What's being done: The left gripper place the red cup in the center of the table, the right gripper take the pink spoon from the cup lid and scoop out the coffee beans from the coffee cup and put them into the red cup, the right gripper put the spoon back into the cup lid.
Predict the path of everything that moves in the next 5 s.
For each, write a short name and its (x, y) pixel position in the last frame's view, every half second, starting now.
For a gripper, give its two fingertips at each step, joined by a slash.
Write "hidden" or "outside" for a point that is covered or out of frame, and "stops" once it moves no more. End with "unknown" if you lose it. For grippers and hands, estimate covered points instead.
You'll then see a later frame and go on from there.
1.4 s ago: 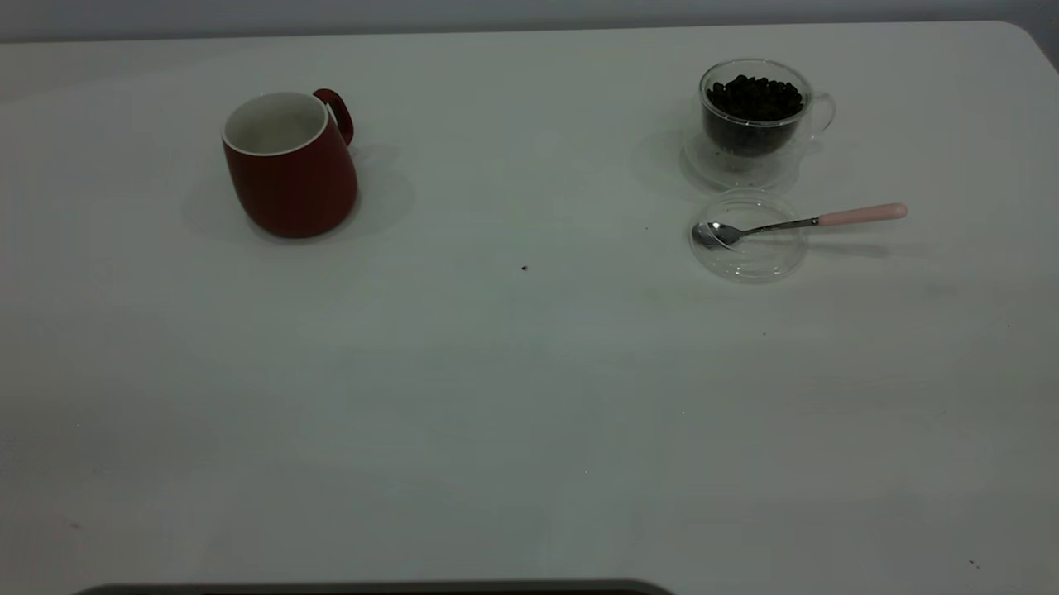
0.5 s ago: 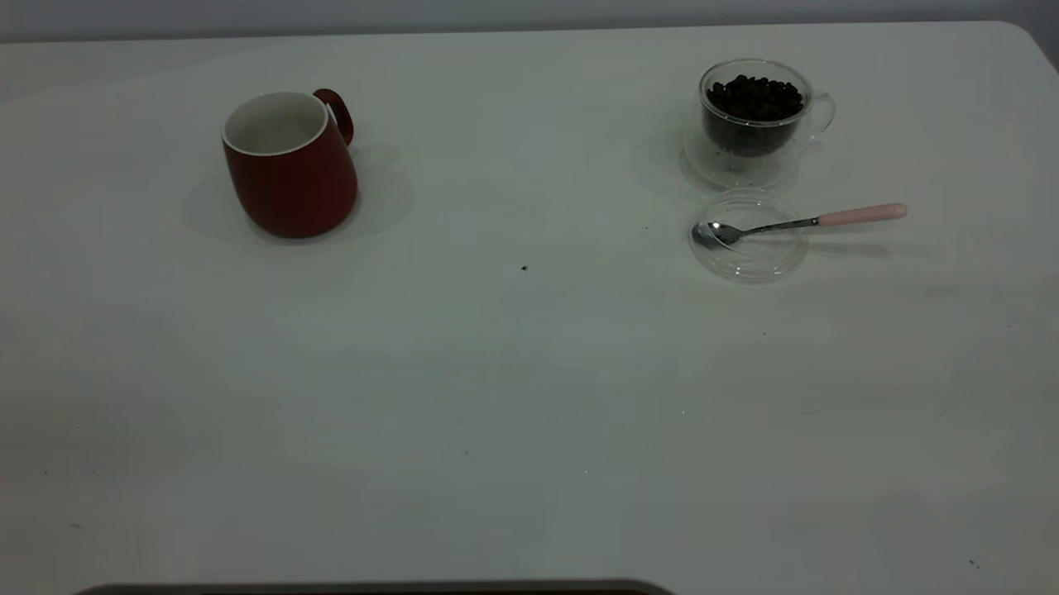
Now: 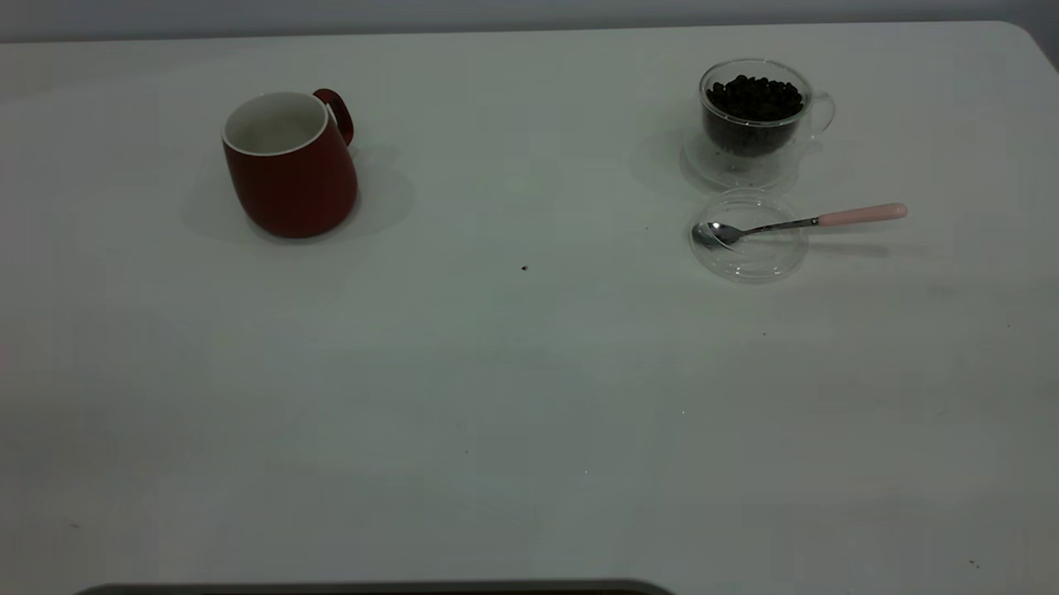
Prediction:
red cup: (291, 164) (291, 164) (291, 164) (291, 164) (291, 164) (291, 164) (302, 163) (368, 157) (429, 160) (462, 164) (462, 164)
robot's left gripper: outside outside outside outside outside/(62, 110) (108, 107)/(152, 141) (192, 116)/(209, 163) (294, 109)/(299, 158) (384, 122)/(386, 174) (364, 89)/(374, 138) outside

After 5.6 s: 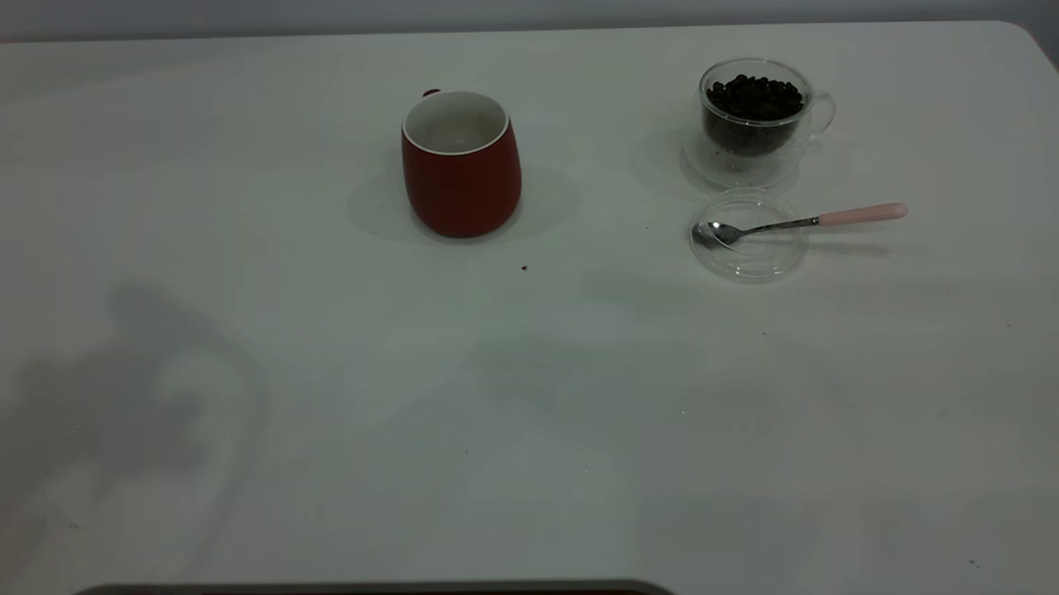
robot's right gripper: outside outside outside outside outside outside outside outside outside (987, 39)/outside (955, 130)/(1012, 164)

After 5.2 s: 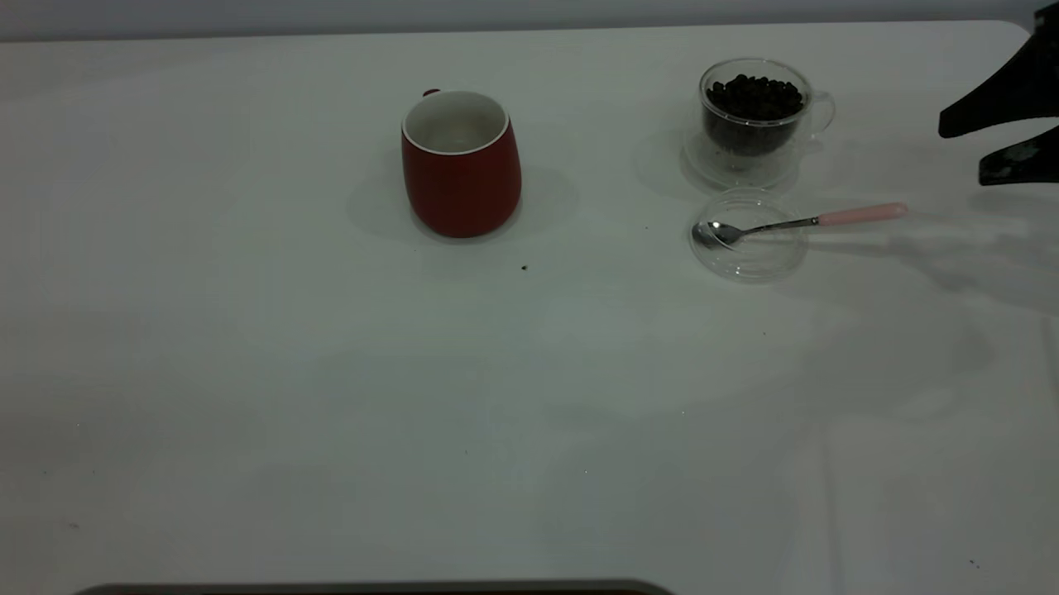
pink-handled spoon: (803, 223) (803, 223) (803, 223) (802, 223) (807, 220) (822, 186) (816, 85) (816, 89) (820, 88) (829, 82) (837, 70)
robot's right gripper: (945, 130)/(985, 174) (911, 176)/(935, 223) (871, 183)/(893, 228) (837, 198)/(861, 239) (845, 213)/(850, 222) (889, 188)/(894, 195) (868, 19)/(873, 26) (878, 22)/(884, 27) (854, 80)/(860, 85) (879, 64)/(884, 71) (887, 55)/(891, 64)

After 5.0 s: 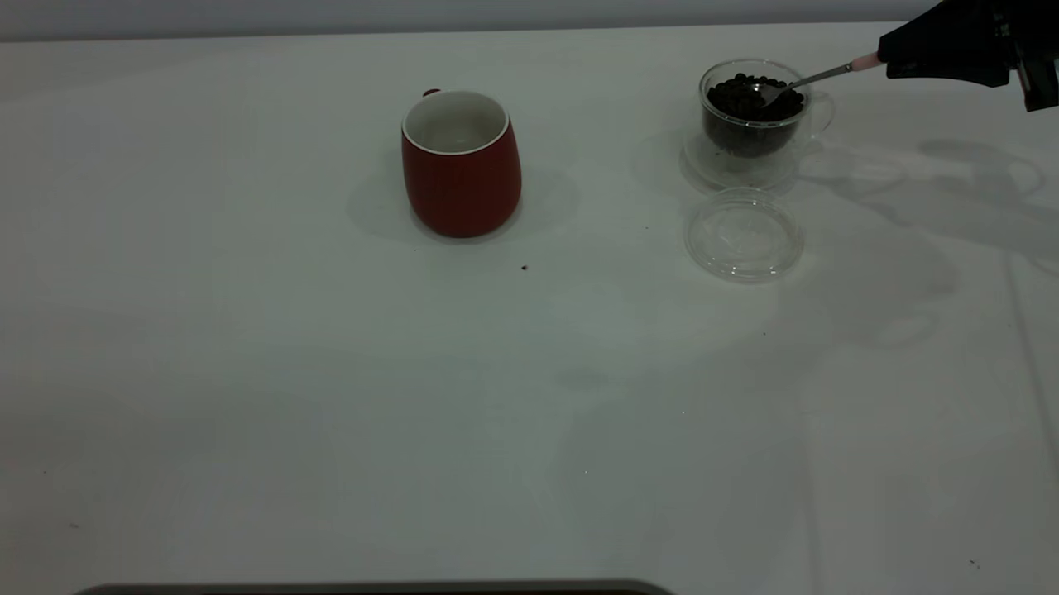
pink-handled spoon: (836, 71) (858, 58) (830, 34) (720, 27) (588, 55) (575, 51) (563, 47) (781, 78) (815, 141) (816, 201) (802, 211)
robot's right gripper: (887, 55)/(892, 64) (917, 44)/(920, 54) (917, 21)/(918, 33) (783, 2)/(785, 14) (624, 41)/(629, 52) (592, 47)/(599, 53) (591, 9)/(598, 11) (852, 40)/(856, 45) (886, 151)/(891, 157) (865, 179)/(869, 185) (838, 192)/(851, 208)

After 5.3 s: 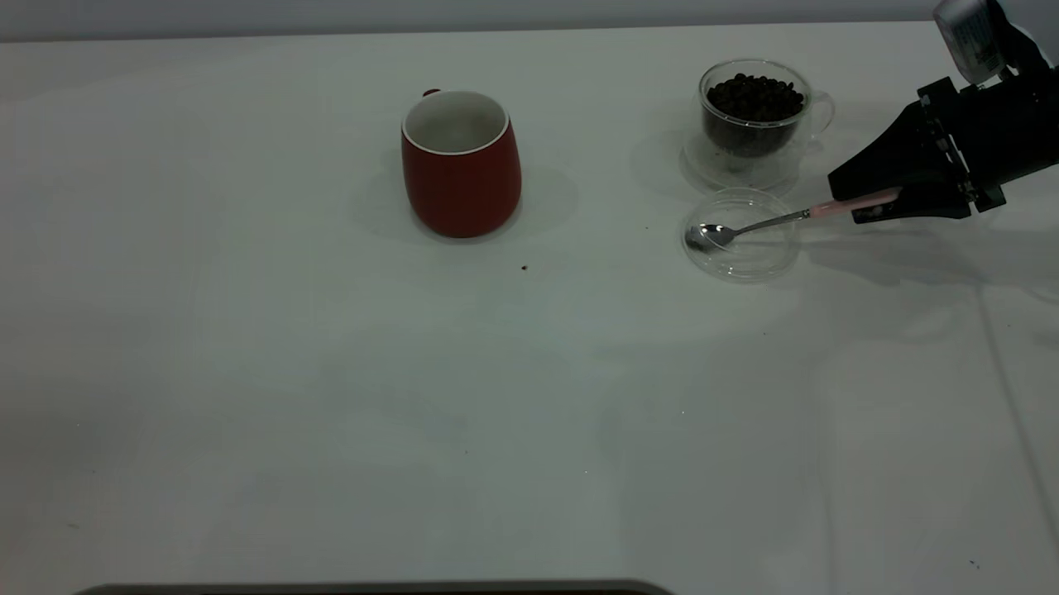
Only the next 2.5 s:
robot's right gripper: (833, 189)/(853, 210) (841, 163)/(871, 187) outside/(829, 24) outside outside outside

